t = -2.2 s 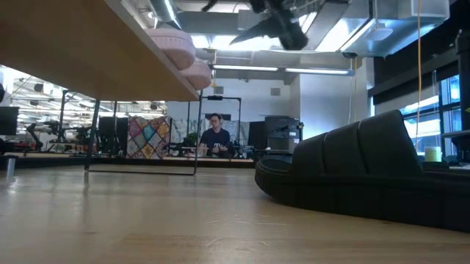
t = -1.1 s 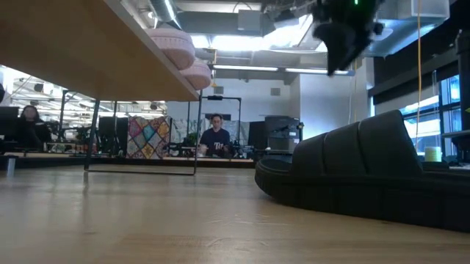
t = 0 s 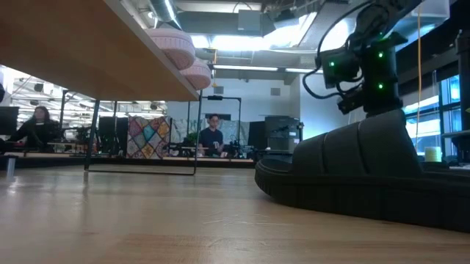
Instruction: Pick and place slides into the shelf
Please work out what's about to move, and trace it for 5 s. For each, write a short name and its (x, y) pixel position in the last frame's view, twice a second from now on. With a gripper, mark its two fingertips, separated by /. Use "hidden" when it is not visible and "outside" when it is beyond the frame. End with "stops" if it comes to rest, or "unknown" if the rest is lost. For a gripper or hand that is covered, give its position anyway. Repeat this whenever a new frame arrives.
black slide sandal: (386, 161) (386, 161) (382, 161) (382, 161) (382, 161) (382, 161) (382, 159) (380, 143) (358, 103) (335, 106) (307, 129)
robot's right gripper: (385, 149)/(384, 138) (375, 152)/(374, 141) (374, 158)/(373, 149) (374, 159)/(373, 150) (374, 159)/(373, 150) (374, 159)/(373, 150) (374, 157)/(373, 152) (387, 141)/(387, 140) (345, 96)/(345, 96) (303, 94)/(303, 93) (266, 115)/(265, 114)

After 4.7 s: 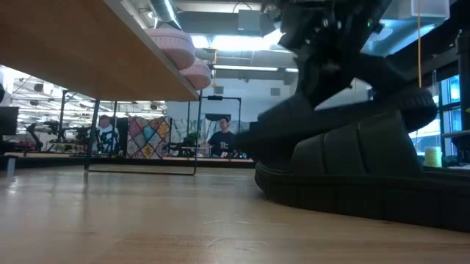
black slide sandal: (333, 123) (289, 133) (271, 136) (270, 136) (270, 138) (270, 141) stops
robot's right gripper: (295, 118)/(294, 117) (249, 115)/(248, 114) (240, 121)/(239, 120) (241, 122)/(238, 119) (242, 122)/(238, 119) (250, 128)/(237, 116) (260, 112)/(249, 102) (322, 64)/(313, 73) (356, 84)/(337, 81) (347, 89)/(330, 87) (358, 98)/(325, 91)

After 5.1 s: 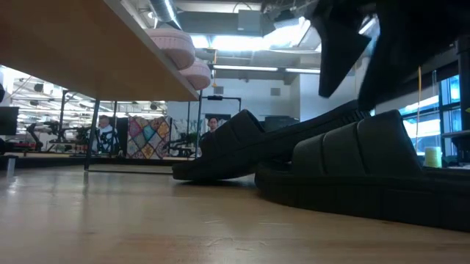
black slide sandal: (269, 143) (267, 144) (267, 144) (267, 144) (268, 141) (234, 129) (195, 118) (179, 119) (178, 117) (177, 127) (170, 141)
black slide sandal: (382, 176) (380, 180) (379, 177) (379, 176) (379, 176) (372, 177) (361, 179) (349, 178) (345, 176) (347, 176) (351, 177)
robot's right gripper: (364, 111)/(326, 99) (351, 146)/(320, 122) (346, 121)/(320, 102) (354, 148)/(331, 126) (346, 142)/(337, 132) (323, 123)/(318, 117) (264, 129)/(262, 123) (248, 116)/(246, 110) (251, 111)/(249, 106) (239, 128)/(236, 123) (224, 153)/(222, 148)

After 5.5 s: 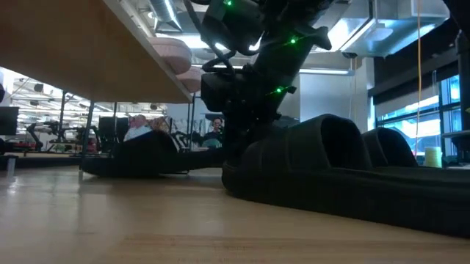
black slide sandal: (162, 155) (165, 158) (163, 158) (163, 158) (163, 158) (158, 157) (151, 157) stops
robot's right gripper: (232, 168)/(224, 154) (237, 155)/(226, 142) (284, 135)/(271, 132) (246, 122)/(245, 123) (250, 156)/(250, 155) (242, 162)/(243, 160) (233, 169)/(235, 166) (251, 137)/(252, 137) (284, 101)/(284, 98) (316, 138)/(309, 129) (333, 151)/(325, 140)

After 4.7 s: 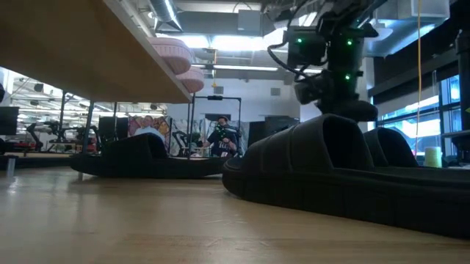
black slide sandal: hidden hidden hidden (320, 138) (320, 80) (316, 73) (297, 76) (272, 79) (246, 83) (231, 109) (223, 115)
robot's right gripper: (334, 146)/(327, 137) (326, 157)/(320, 145) (323, 151)/(322, 151) (306, 123)/(306, 122) (287, 81)/(286, 81) (267, 66)/(267, 66) (244, 61)/(243, 60) (212, 61)/(211, 60) (203, 54)/(202, 52) (191, 88)/(190, 86) (188, 96)/(185, 91)

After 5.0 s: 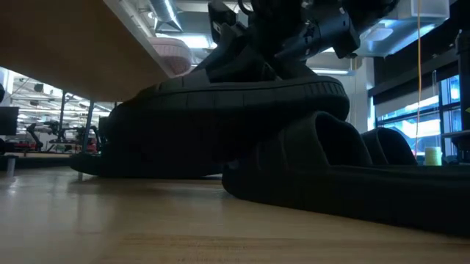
black slide sandal: (223, 115) (222, 118) (228, 123) (220, 131) (214, 137) (214, 137) (214, 137) (214, 137) (212, 137) (208, 138) (205, 139)
robot's right gripper: (188, 96)/(185, 91) (193, 103)/(183, 90) (197, 108)/(183, 93) (194, 94)/(179, 81) (224, 92)/(208, 86) (283, 28)/(281, 45) (299, 62)/(311, 86) (308, 68)/(318, 91) (306, 58)/(326, 101) (297, 83)/(333, 123) (283, 76)/(313, 110)

